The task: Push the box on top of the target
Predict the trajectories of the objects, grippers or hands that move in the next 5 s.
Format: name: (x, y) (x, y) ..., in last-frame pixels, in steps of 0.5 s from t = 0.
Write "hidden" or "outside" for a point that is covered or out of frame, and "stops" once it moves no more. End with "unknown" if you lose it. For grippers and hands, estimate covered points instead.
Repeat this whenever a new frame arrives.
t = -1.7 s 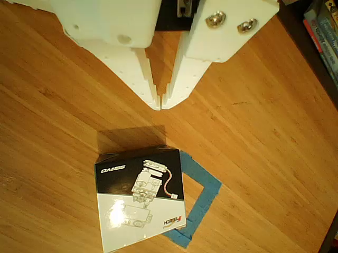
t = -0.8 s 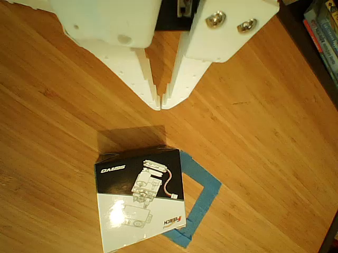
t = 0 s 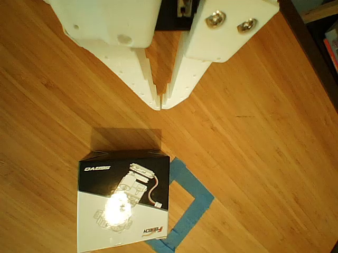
black and white servo box: (124, 196) (136, 173) (147, 151) (149, 134) (151, 116) (151, 101) (149, 90) (147, 78) (150, 72) (159, 71) (163, 70)

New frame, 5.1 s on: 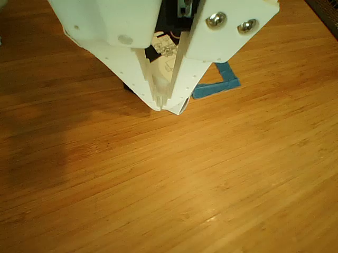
black and white servo box: (164, 70) (165, 71) (162, 69) (155, 66) (139, 62) (135, 70) (137, 72) (149, 77) (160, 83) (168, 98) (170, 132)

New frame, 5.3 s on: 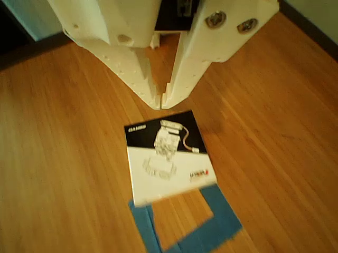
black and white servo box: (168, 157) (164, 167) (176, 160) (179, 155) (178, 155) (181, 156) (184, 157) (189, 156) (197, 153) (205, 149) (214, 146)

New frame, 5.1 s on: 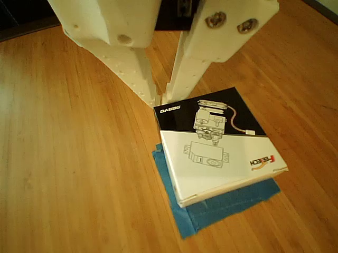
black and white servo box: (215, 145) (207, 151) (198, 157) (185, 158) (176, 156) (181, 155) (202, 160) (213, 154) (222, 151) (229, 151) (227, 149)

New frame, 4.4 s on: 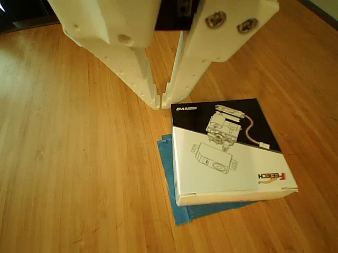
black and white servo box: (229, 151) (227, 150) (225, 149) (229, 152) (220, 141) (187, 131) (159, 145) (147, 148) (147, 144) (154, 148) (163, 154)

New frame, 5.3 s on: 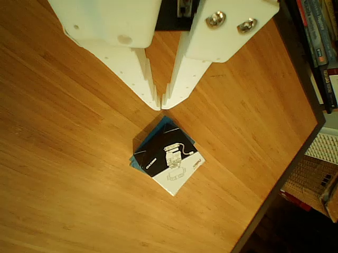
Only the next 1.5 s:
black and white servo box: (168, 158) (174, 166) (181, 187) (187, 209)

